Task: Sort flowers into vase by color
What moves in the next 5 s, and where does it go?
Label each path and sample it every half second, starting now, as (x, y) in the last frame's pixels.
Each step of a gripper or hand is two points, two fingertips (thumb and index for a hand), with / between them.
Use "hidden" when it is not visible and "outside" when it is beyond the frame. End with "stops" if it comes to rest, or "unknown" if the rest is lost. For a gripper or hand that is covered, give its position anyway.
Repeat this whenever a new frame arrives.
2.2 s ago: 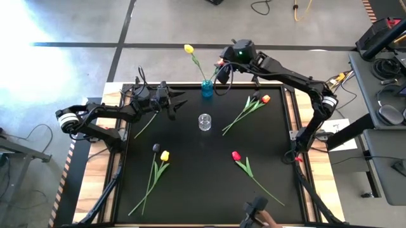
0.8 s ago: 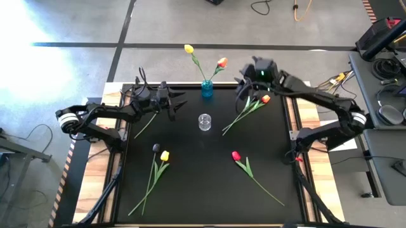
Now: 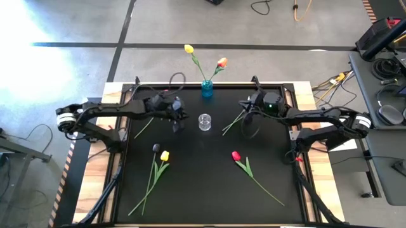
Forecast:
yellow tulip: (153, 181) (153, 181) (153, 181) (153, 181) (153, 181) (153, 181) (153, 181) (160, 179) (176, 148) (188, 119) (198, 93)
left gripper: (188, 118)/(189, 115) (173, 136)/(178, 132) (165, 154)/(174, 153) (162, 164)/(172, 166) (158, 168)/(168, 171) (156, 169)/(165, 172) (157, 171)/(161, 172) (165, 168)/(167, 169) (177, 146)/(179, 145) (188, 118)/(190, 117) (200, 91)/(200, 89)

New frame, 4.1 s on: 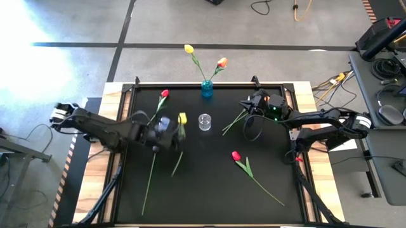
yellow tulip: (180, 141) (190, 114) (200, 88) (211, 61) (209, 61) (208, 60) (207, 60) (207, 61) (206, 62) (206, 66) (207, 69)
left gripper: (180, 140)/(181, 139) (191, 113)/(192, 111) (202, 85)/(202, 83) (213, 58)/(213, 56) (211, 57)/(210, 55) (210, 57)/(209, 55) (210, 57)/(208, 55) (209, 58)/(208, 56) (208, 60)/(207, 58) (207, 64)/(207, 63) (208, 68)/(207, 67)
hand on the left: outside outside outside (204, 224)/(202, 218) (200, 220)/(199, 213) (200, 221)/(199, 214) (200, 221)/(199, 215) (199, 220)/(197, 214) (196, 222)/(196, 216) (195, 222)/(190, 217) (193, 220)/(184, 215)

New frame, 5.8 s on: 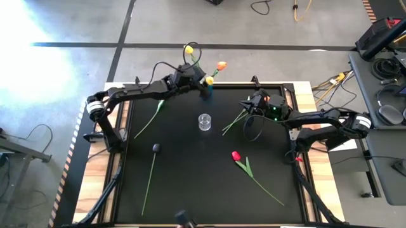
orange tulip: (249, 111) (249, 111) (249, 111) (249, 111) (249, 111) (249, 111) (249, 111) (251, 112) (251, 104) (244, 77) (239, 52)
black tulip with leaves: (244, 111) (244, 111) (244, 111) (244, 111) (244, 111) (244, 111) (244, 111) (249, 112) (253, 114) (250, 115) (249, 115)
left gripper: (207, 85)/(205, 73) (206, 87)/(203, 74) (203, 92)/(200, 79) (200, 97)/(198, 86) (193, 103)/(189, 94) (190, 105)/(184, 97) (188, 106)/(182, 99) (188, 106)/(182, 99) (188, 106)/(182, 99) (188, 106)/(184, 99) (190, 107)/(186, 101)
right gripper: (239, 104)/(240, 101) (239, 104)/(240, 101) (239, 104)/(240, 101) (239, 104)/(240, 101) (240, 107)/(240, 104) (245, 111)/(243, 107) (251, 111)/(248, 107) (252, 106)/(250, 103) (248, 97)/(248, 94) (244, 78)/(244, 76) (238, 53)/(239, 51)

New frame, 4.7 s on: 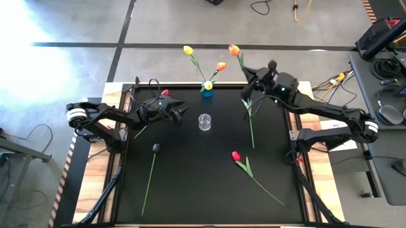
orange tulip: (216, 75) (216, 75) (216, 75) (215, 75) (213, 75) (211, 77) (208, 79) stops
yellow tulip: (207, 87) (207, 87) (207, 87) (207, 87) (207, 87) (207, 87) (194, 84) stops
orange tulip: (242, 67) (236, 42) (229, 32) (228, 34) (225, 41) (221, 46) (218, 51) (216, 51) (214, 54) (214, 54) (210, 59)
left gripper: (190, 106)/(185, 101) (190, 107)/(187, 102) (188, 98)/(187, 93) stops
right gripper: (242, 69)/(242, 67) (235, 42)/(236, 41) (228, 34)/(230, 31) (227, 37)/(228, 35) (224, 44)/(225, 42) (221, 48)/(222, 46) (218, 51)/(219, 49) (216, 51)/(217, 49) (213, 53)/(214, 51) (213, 53)/(214, 51) (209, 59)/(210, 57)
hand on the right: outside (274, 210)/(289, 205) (252, 196)/(267, 187) (241, 204)/(250, 190) (230, 214)/(237, 198) (226, 217)/(232, 201) (223, 215)/(228, 200) (221, 215)/(226, 201) (219, 215)/(225, 202) stops

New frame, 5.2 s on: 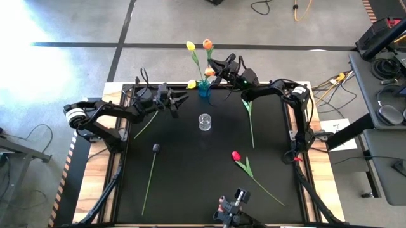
yellow tulip: (196, 62) (196, 62) (200, 61) (206, 61) stops
left gripper: (188, 96)/(187, 91) (188, 96)/(187, 91) (188, 96)/(187, 91) (188, 96)/(187, 91) (188, 96)/(187, 91) (188, 97)/(187, 92) (188, 99)/(187, 94) (180, 105)/(176, 100) (169, 112)/(162, 106) (165, 110)/(157, 105) (163, 106)/(158, 103)
right gripper: (208, 61)/(209, 59) (206, 64)/(207, 62) (205, 67)/(205, 65) (207, 69)/(207, 65) (211, 73)/(210, 65) (216, 68)/(219, 62) (227, 82)/(230, 79) (235, 92)/(237, 90) (239, 97)/(240, 94) stops
hand on the right: (219, 212)/(222, 202) (219, 209)/(220, 199) (221, 210)/(221, 201) (224, 210)/(225, 200) (231, 212)/(233, 202) (249, 217)/(258, 214) outside outside outside outside outside

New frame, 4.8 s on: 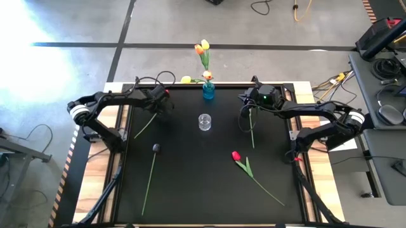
red tulip: (155, 113) (154, 111) (157, 94) (160, 90) (172, 93) (196, 93) (203, 95) (204, 100) (205, 102) (208, 101) (215, 105)
left gripper: (164, 107)/(157, 103) (162, 104)/(160, 102) (161, 95)/(160, 93) (163, 96)/(162, 94) (177, 100)/(176, 98) (199, 101)/(198, 99) (205, 103)/(205, 102) (206, 106)/(205, 104) (206, 107)/(205, 105) (206, 107)/(205, 102) (205, 106)/(204, 100)

